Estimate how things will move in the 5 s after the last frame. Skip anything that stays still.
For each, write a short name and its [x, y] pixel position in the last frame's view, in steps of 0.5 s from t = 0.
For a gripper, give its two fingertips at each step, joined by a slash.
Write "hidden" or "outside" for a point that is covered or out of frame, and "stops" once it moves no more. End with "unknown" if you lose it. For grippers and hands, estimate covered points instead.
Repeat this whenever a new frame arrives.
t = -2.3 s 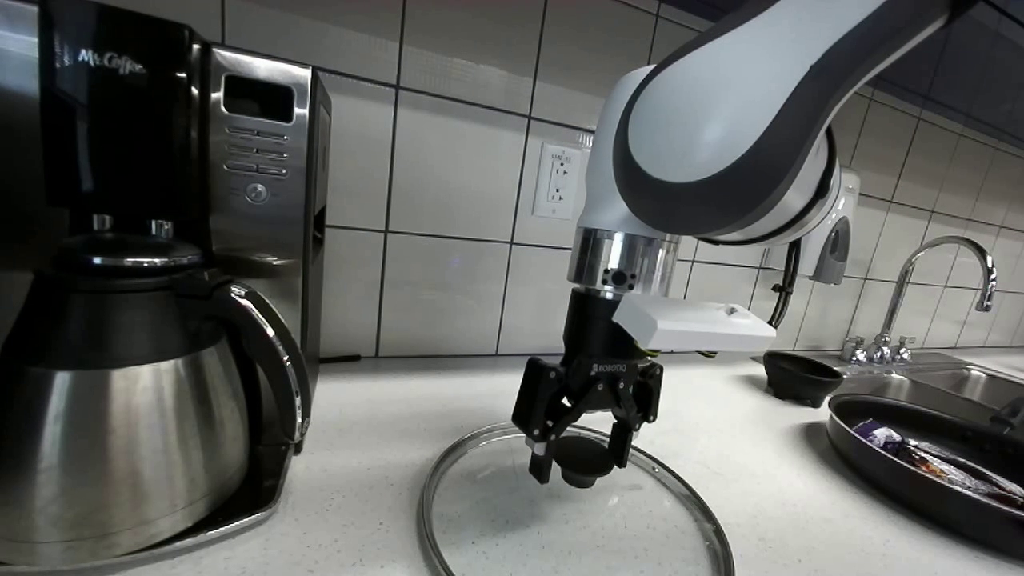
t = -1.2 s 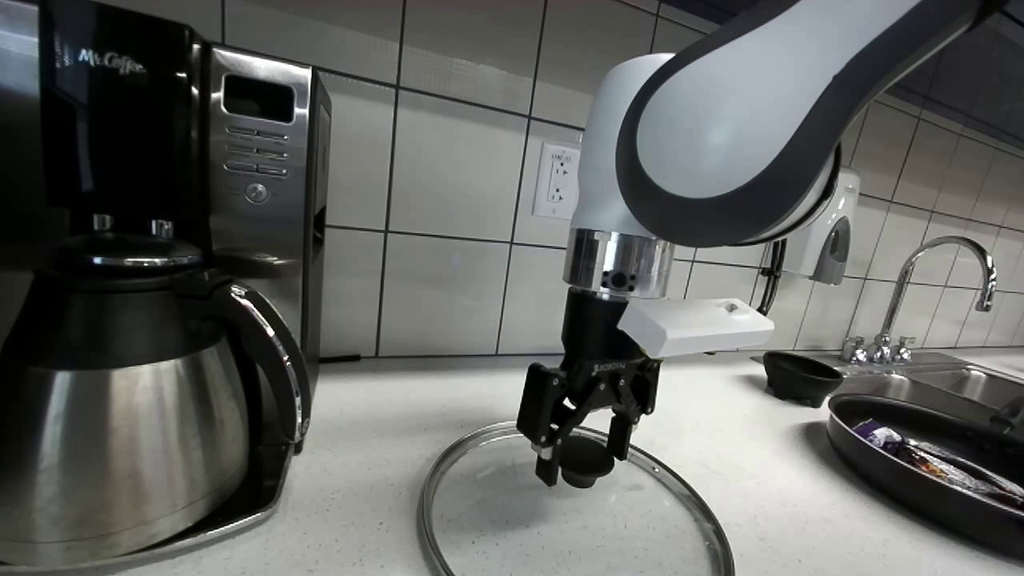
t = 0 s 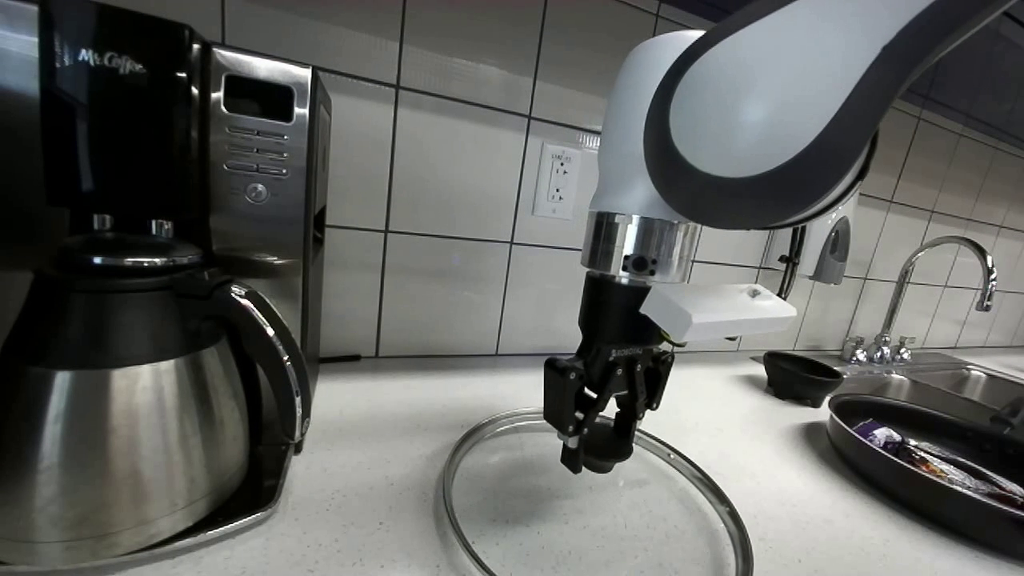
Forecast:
glass lid with black knob: [597, 504] [658, 492] [720, 480] [785, 473] [842, 469] [899, 466] [939, 450] [970, 444] [994, 437] [1006, 428] [1001, 431]
gripper: [614, 448]/[573, 465] [654, 434]/[612, 449] [730, 427]/[684, 435] [794, 419]/[747, 423] [851, 418]/[803, 419] [908, 420]/[858, 419] [958, 408]/[910, 406] [1005, 413]/[956, 407] outside/[979, 399] outside/[1001, 390] outside/[996, 395]

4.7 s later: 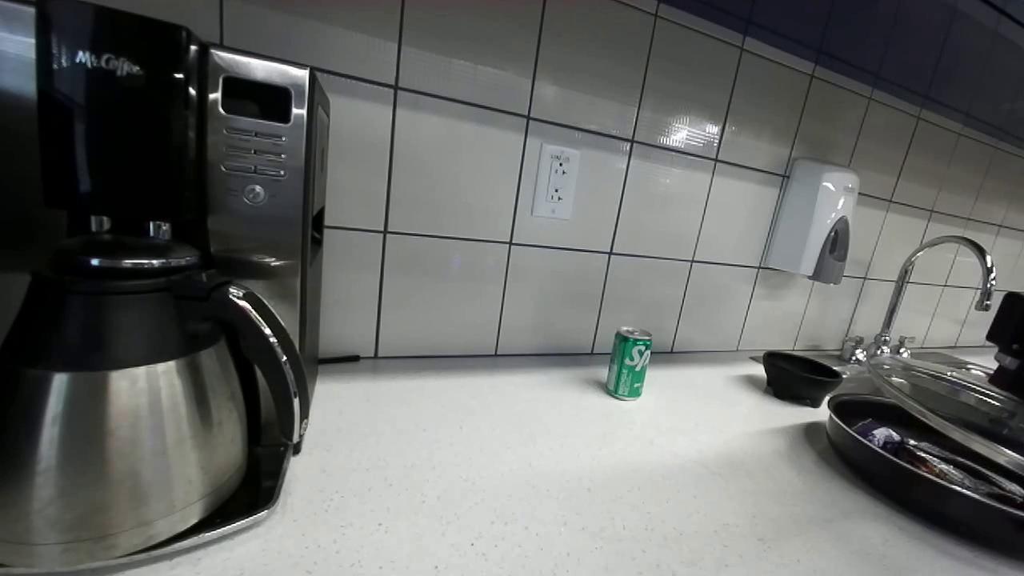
glass lid with black knob: [1010, 426] [996, 433] [981, 437] [966, 440] [965, 440] [967, 443] [969, 447] [970, 450] stops
gripper: outside/[1004, 391] outside/[987, 398] [1006, 411]/[956, 397] [991, 419]/[942, 406] [992, 421]/[943, 408] [998, 419]/[949, 408] [1002, 420]/[954, 409] [1004, 424]/[955, 413] [1011, 407]/[940, 392] [984, 387]/[918, 374] [992, 391]/[931, 384]

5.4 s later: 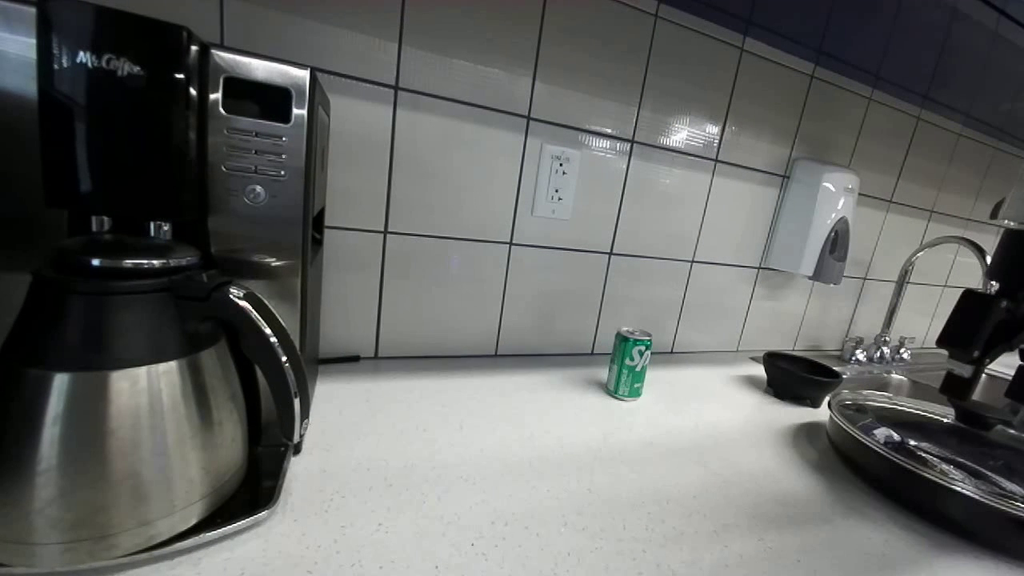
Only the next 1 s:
gripper: [1013, 400]/[957, 400] outside/[983, 406] outside/[984, 406]

